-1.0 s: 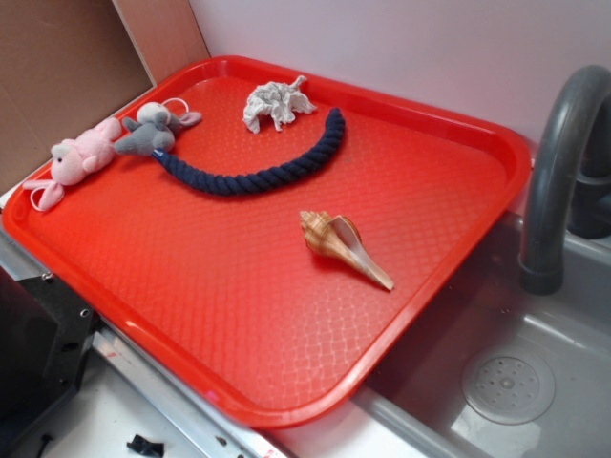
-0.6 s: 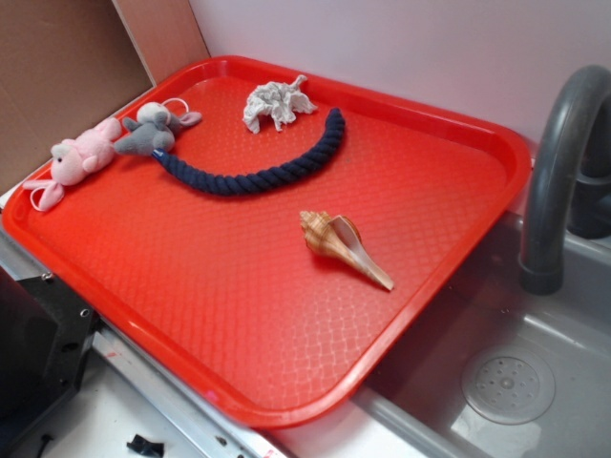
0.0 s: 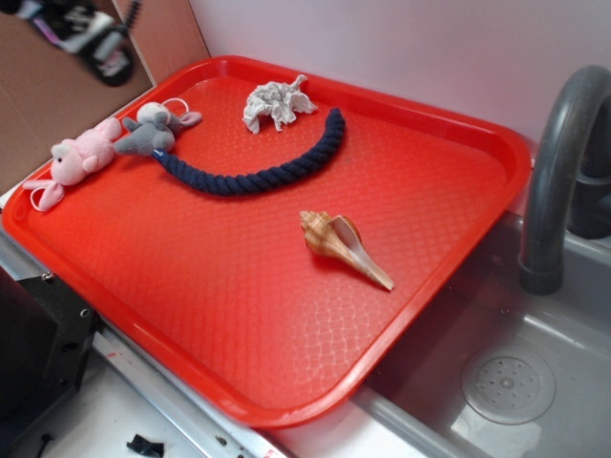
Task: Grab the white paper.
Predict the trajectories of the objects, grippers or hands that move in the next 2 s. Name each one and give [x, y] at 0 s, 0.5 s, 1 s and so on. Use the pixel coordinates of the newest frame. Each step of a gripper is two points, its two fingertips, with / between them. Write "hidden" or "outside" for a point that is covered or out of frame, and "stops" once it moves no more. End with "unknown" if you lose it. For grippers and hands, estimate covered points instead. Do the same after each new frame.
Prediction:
robot's right gripper: [79, 45]/[120, 71] [188, 57]/[226, 77] [241, 88]/[274, 108] [253, 103]/[283, 124] [259, 112]/[276, 123]

